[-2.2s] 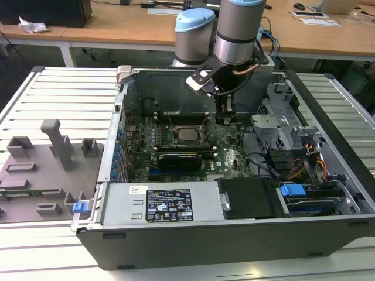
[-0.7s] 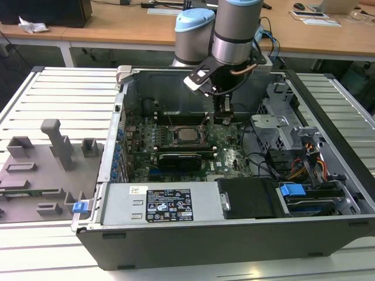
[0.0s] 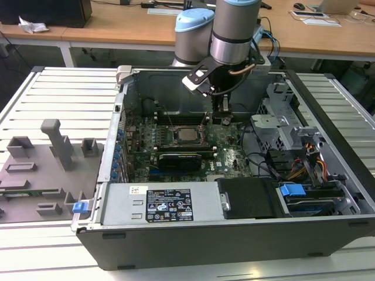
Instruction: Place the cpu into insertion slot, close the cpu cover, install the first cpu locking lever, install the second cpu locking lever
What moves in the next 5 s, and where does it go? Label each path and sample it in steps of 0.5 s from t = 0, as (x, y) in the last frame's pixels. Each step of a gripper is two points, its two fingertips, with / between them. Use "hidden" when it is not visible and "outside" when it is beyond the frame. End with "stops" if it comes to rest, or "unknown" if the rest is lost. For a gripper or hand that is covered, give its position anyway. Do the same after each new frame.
metal CPU cover: (203, 126) (201, 126) (199, 127) (196, 129) (192, 132) (189, 135) stops
gripper: (216, 123)/(216, 123) (212, 123)/(212, 123) (208, 126)/(208, 126) (202, 127)/(202, 127) (194, 129)/(194, 129) (188, 132)/(188, 132) (184, 133)/(184, 133) (181, 135)/(181, 135) (181, 135)/(181, 135) (183, 134)/(183, 134) (187, 134)/(187, 134)

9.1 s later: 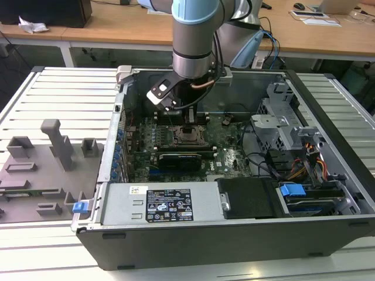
gripper: (187, 133)/(187, 132) (187, 131)/(187, 131) (187, 131)/(187, 131) (187, 131)/(187, 131) (187, 130)/(187, 130) (187, 130)/(187, 129) (187, 129)/(187, 129) (187, 129)/(187, 129) (187, 128)/(187, 128) (188, 126)/(188, 126) (188, 124)/(188, 124)

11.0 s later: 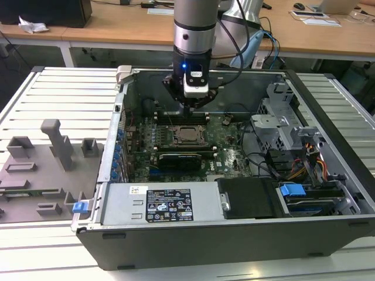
gripper: (187, 117)/(187, 117) (188, 117)/(188, 117) (188, 117)/(187, 117) (187, 116)/(187, 116) (187, 116)/(187, 116) (187, 116)/(187, 116) (186, 116)/(185, 116) (179, 116)/(179, 116) (177, 117)/(176, 117) (175, 117)/(175, 117) (168, 117)/(168, 117)

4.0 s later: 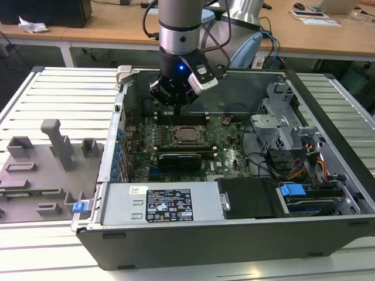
metal CPU locking lever: (169, 118) (169, 118) (169, 118) (169, 118) (169, 118) (169, 118) (170, 118) (171, 117) (172, 117) (176, 118) (183, 121)
gripper: (177, 117)/(176, 117) (175, 117)/(175, 117) (168, 117)/(168, 117) (162, 117)/(162, 117) (160, 114)/(160, 114) (161, 113)/(160, 113) (162, 113)/(162, 113) (164, 113)/(164, 113) (166, 113)/(166, 113) (170, 113)/(170, 113) (176, 114)/(176, 114)

